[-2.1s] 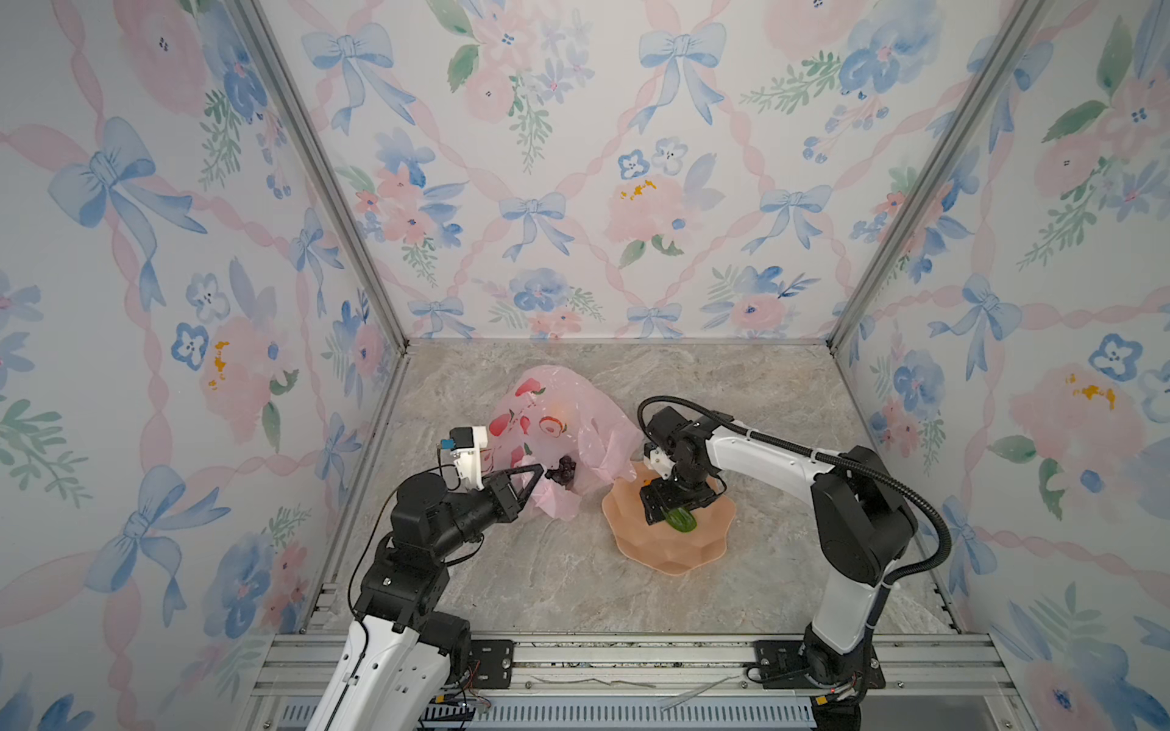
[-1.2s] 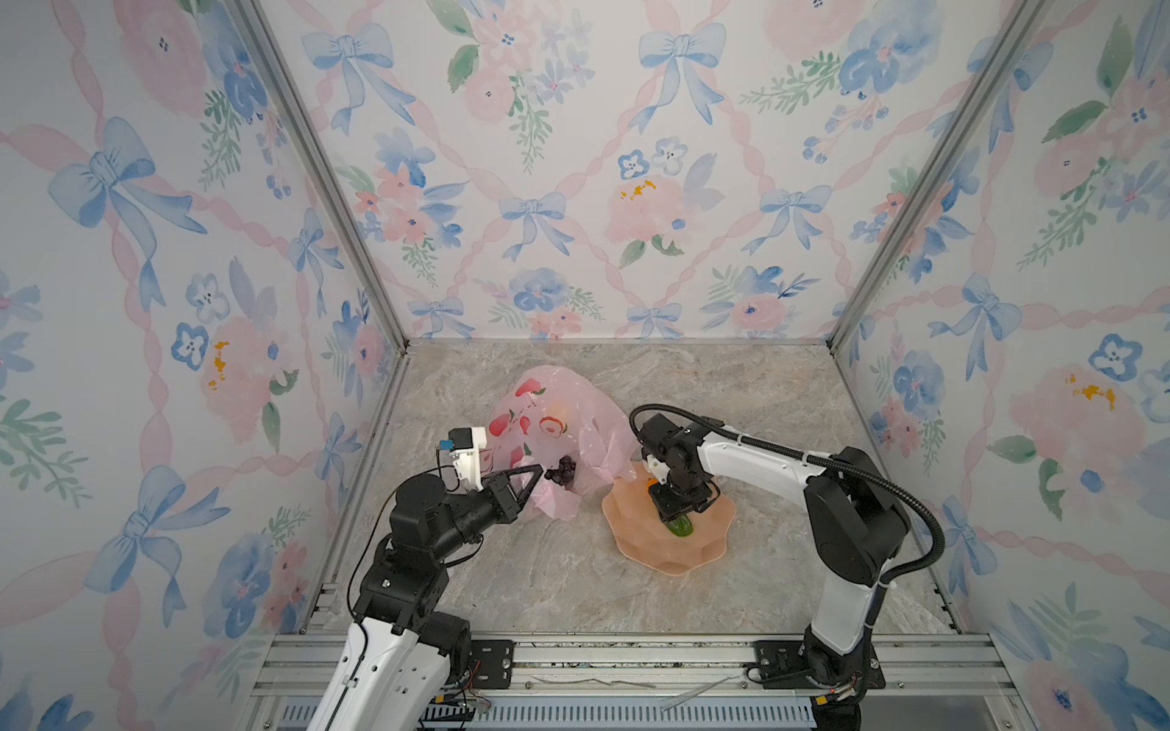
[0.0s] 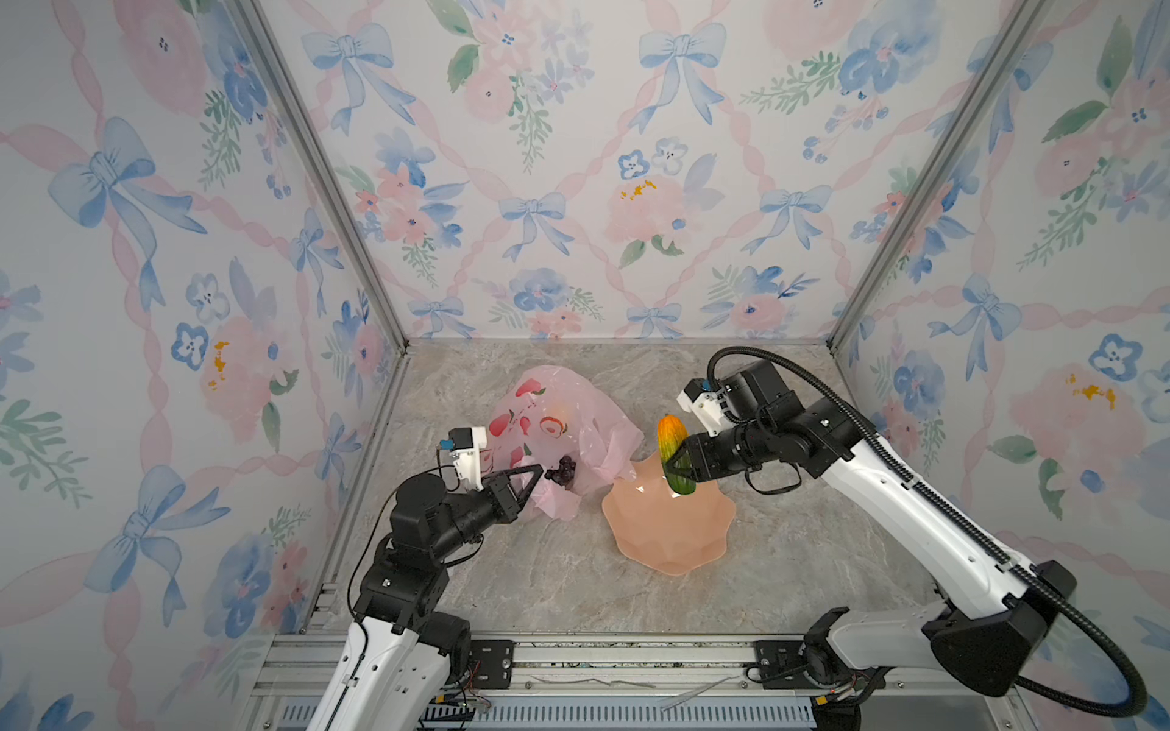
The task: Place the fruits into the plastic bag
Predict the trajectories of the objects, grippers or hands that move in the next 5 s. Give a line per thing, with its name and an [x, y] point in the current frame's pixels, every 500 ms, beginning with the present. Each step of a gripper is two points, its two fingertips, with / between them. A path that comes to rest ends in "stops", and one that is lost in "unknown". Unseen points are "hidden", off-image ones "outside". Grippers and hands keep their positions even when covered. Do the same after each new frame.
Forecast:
orange-green mango: [675, 453] [658, 421] [619, 409] [564, 431] [548, 459] hidden hidden [569, 470] stops
robot's right gripper: [669, 467]/[685, 464] [650, 430]/[665, 431] [613, 417]/[626, 420] [554, 440]/[569, 442] [536, 485]/[551, 485] [513, 476]/[537, 476] [516, 464]/[551, 462] [553, 444]/[588, 435] [607, 467]/[647, 445] [599, 466]/[639, 442] [607, 448]/[615, 443]

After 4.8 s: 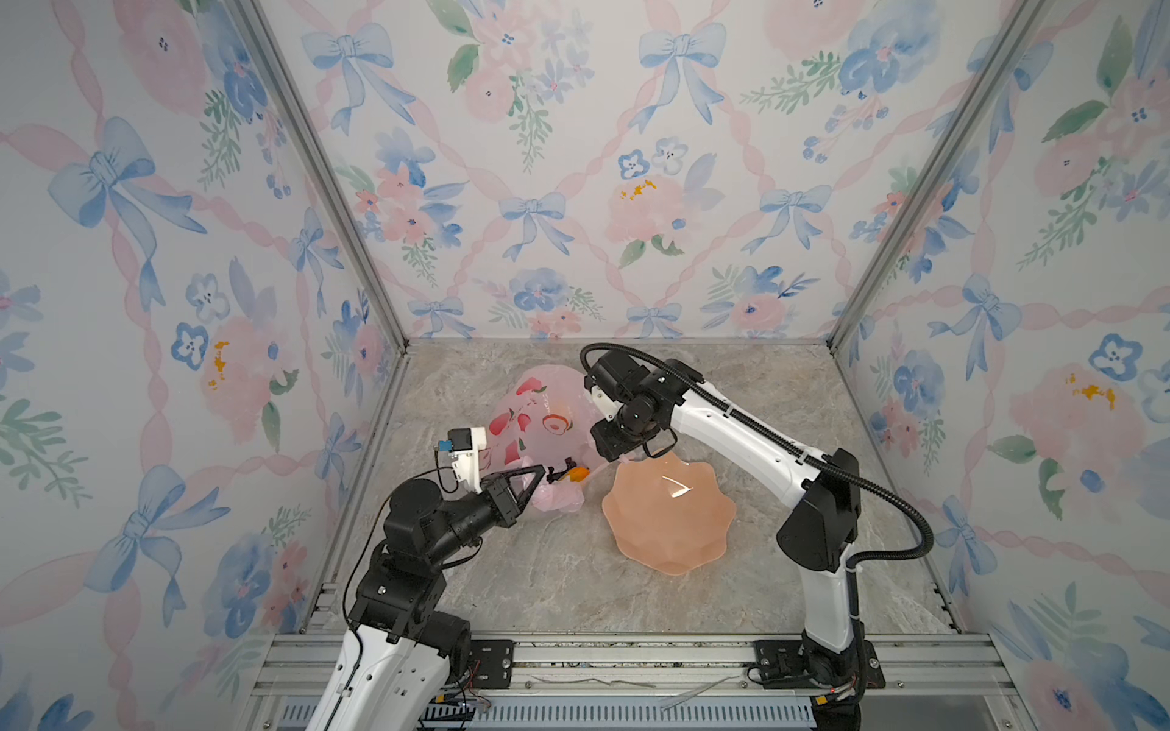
orange-green mango: [569, 470] [569, 470] [569, 422] [570, 432] hidden hidden [594, 431] stops
pink plastic bag: [561, 437] [561, 433] [559, 422] [570, 410] [574, 408] [580, 422] stops
robot's left gripper: [542, 469]/[543, 469] [541, 469]/[542, 469] [536, 388]/[537, 388] [560, 342]/[561, 341] [575, 350]/[576, 350] [585, 366]/[604, 361] [531, 370]/[569, 367] [455, 393]/[505, 382] [440, 449]/[489, 435] [437, 457]/[484, 444] [440, 448]/[487, 440]
robot's right gripper: [600, 453]/[622, 440] [606, 439]/[607, 439] [590, 326]/[591, 326] [604, 324]/[605, 324] [606, 342]/[607, 342] [605, 367]/[622, 372] [681, 339]/[711, 344] [773, 373]/[818, 383] [759, 418]/[805, 418] [750, 447]/[792, 447] [749, 445]/[791, 445]

